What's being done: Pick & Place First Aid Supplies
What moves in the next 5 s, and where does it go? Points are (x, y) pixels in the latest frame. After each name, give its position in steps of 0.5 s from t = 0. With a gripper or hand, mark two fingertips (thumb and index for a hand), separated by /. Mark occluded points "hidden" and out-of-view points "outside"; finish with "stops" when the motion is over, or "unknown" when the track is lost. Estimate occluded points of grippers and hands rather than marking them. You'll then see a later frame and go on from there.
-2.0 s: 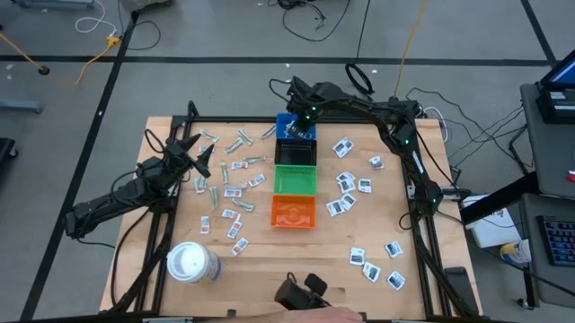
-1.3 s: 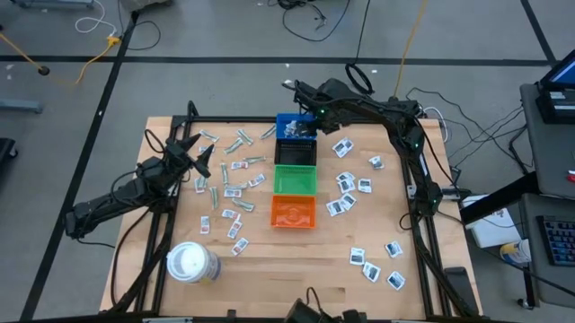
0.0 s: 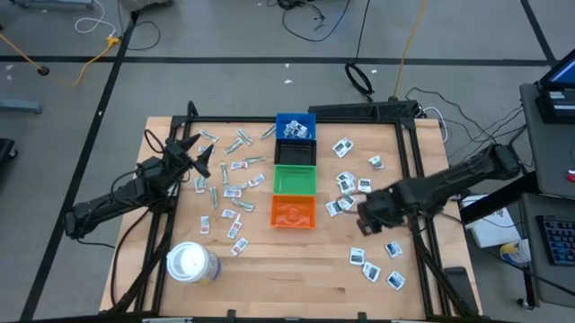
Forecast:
white first aid packet: (394, 249) hidden hidden hidden hidden (359, 187) (346, 161) (316, 136) (294, 130) stops
robot's right gripper: (373, 228)/(383, 224) (383, 245)/(392, 240) (385, 256)/(393, 251) (390, 257)/(390, 257) (378, 245)/(378, 245) (368, 208)/(368, 208) (366, 183)/(366, 183) (333, 153)/(333, 153) (300, 129)/(300, 129) (293, 124)/(296, 123) (309, 127)/(315, 124)

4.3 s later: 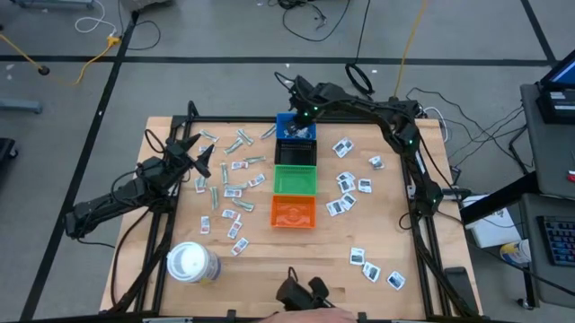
robot's right gripper: (295, 124)/(295, 123) (297, 124)/(303, 121) (323, 140)/(330, 138) (341, 173)/(348, 172) (351, 212)/(358, 210) (368, 249)/(375, 246) (388, 271)/(395, 268) (396, 283)/(403, 280) (396, 289)/(403, 285) (393, 287)/(400, 283) (393, 283)/(398, 281)

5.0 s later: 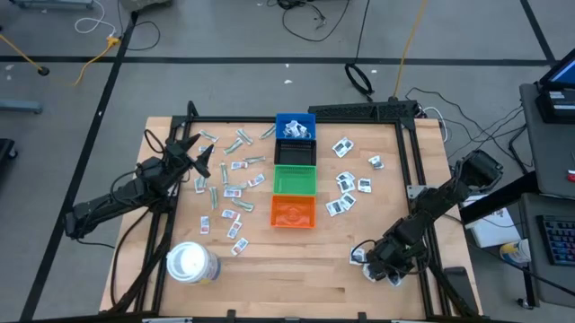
white first aid packet: (394, 277) hidden hidden (349, 203) (347, 164) (328, 136) (302, 131) (291, 130) stops
human hand: outside outside outside outside outside outside (293, 309)/(327, 301) (292, 308)/(326, 300) (303, 317)/(335, 310) outside outside
robot's right gripper: (393, 283)/(398, 281) (392, 281)/(392, 280) (384, 252)/(384, 252) (370, 210)/(370, 210) (370, 181)/(370, 181) (344, 153)/(344, 153) (306, 122)/(306, 122) (299, 120)/(299, 119) (300, 121)/(308, 116) (325, 128)/(336, 127) (342, 178)/(354, 179)

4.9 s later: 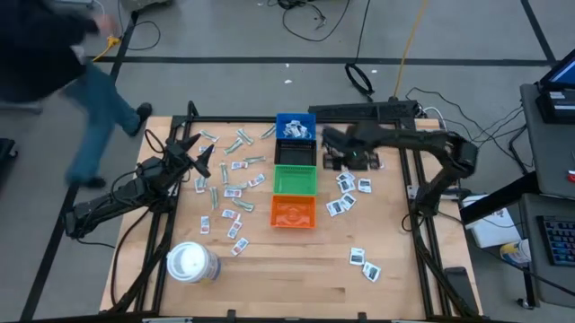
robot's right gripper: (339, 167)/(351, 167) (353, 219)/(366, 219) (365, 259)/(377, 257) (367, 272)/(379, 267) (363, 281)/(373, 275) (369, 277)/(369, 276) (382, 249)/(383, 248) (374, 210)/(375, 210) (336, 171)/(337, 170) (303, 149)/(304, 149) (295, 150)/(295, 150)

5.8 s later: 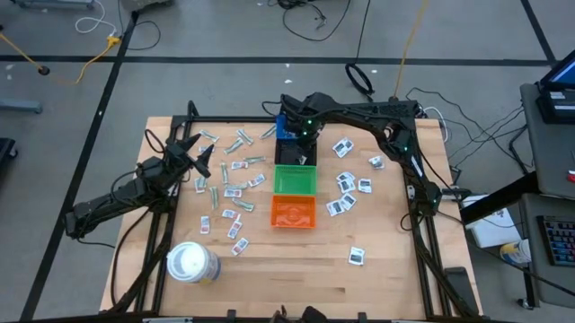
white first aid packet: (357, 256) (357, 256) (357, 256) (357, 256) hidden hidden hidden hidden (336, 207) (310, 168) (297, 153)
robot's right gripper: (299, 152)/(305, 144) (308, 162)/(311, 152) (331, 206)/(333, 195) (348, 237)/(349, 224) (356, 252)/(357, 239) (355, 256)/(357, 244) (351, 252)/(351, 251) (353, 230)/(353, 229) (339, 202)/(339, 201) (314, 157)/(314, 156) (305, 149)/(305, 149)

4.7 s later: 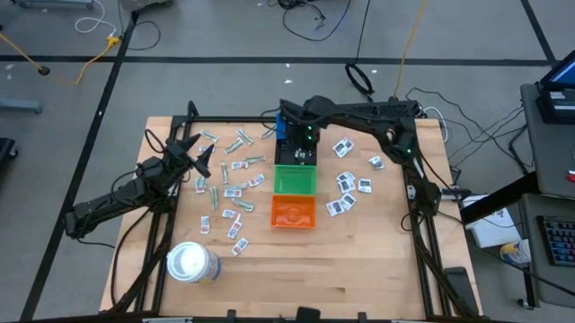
robot's right gripper: (307, 147)/(307, 147) (302, 149)/(302, 148) (300, 152)/(303, 143) (305, 150)/(313, 146) (327, 146)/(337, 143) (361, 152)/(372, 149) (368, 157)/(378, 155) (370, 162)/(378, 160) (380, 159)/(381, 159) (364, 149)/(364, 149) (320, 143)/(320, 143)

